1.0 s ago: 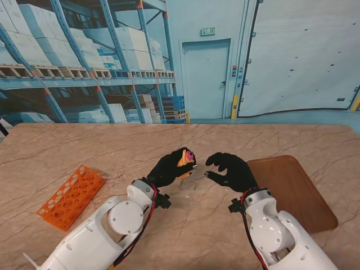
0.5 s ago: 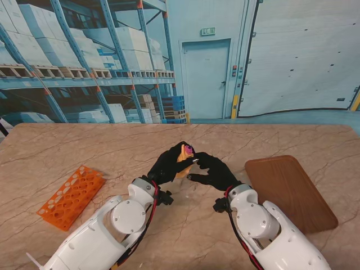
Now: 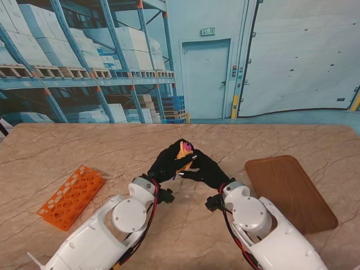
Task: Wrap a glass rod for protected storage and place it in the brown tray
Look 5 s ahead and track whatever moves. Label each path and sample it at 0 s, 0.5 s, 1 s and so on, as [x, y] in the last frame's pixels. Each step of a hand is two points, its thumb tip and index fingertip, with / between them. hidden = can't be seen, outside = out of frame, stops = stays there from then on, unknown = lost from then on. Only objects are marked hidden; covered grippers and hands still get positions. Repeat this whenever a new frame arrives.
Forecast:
rod wrapped in orange cloth: [184, 157] [184, 157] [185, 157] [185, 160] [187, 161] [191, 160] [198, 157] [208, 157] [222, 157] [244, 154] [270, 166]
left black-gloved robot hand: [196, 156]/[190, 143] [197, 156]/[190, 142] [197, 157]/[191, 143] [197, 158]/[192, 146] [198, 160]/[195, 147] [202, 162]/[200, 145] [209, 170]/[208, 142] [209, 172]/[209, 142] [201, 163]/[199, 136] [197, 161]/[195, 136] [192, 163]/[191, 141]
right black-gloved robot hand: [179, 174]/[185, 154] [177, 172]/[184, 152] [178, 170]/[183, 151] [181, 166]/[180, 151] [183, 166]/[182, 152] [186, 165]/[186, 151] [191, 161]/[193, 150] [198, 156]/[201, 148] [210, 151]/[213, 146] [232, 150]/[238, 139] [262, 164]/[262, 152]

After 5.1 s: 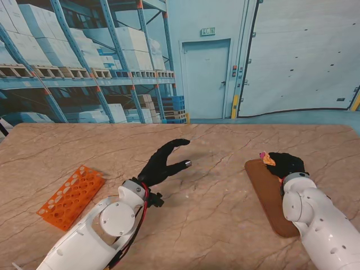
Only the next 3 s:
rod wrapped in orange cloth: [274, 168] [279, 177] [281, 181] stops
left black-gloved robot hand: [191, 163]/[190, 142] [188, 163]/[186, 142] [182, 164]/[180, 144] [174, 167]/[171, 146] [167, 171]/[165, 148] [161, 176]/[165, 152] [153, 178]/[159, 152]
right black-gloved robot hand: [267, 167]/[267, 154] [271, 178]/[269, 163] [263, 180]/[261, 162] [246, 175]/[245, 154] [218, 174]/[217, 149] [203, 184]/[198, 154] [201, 195]/[196, 163]

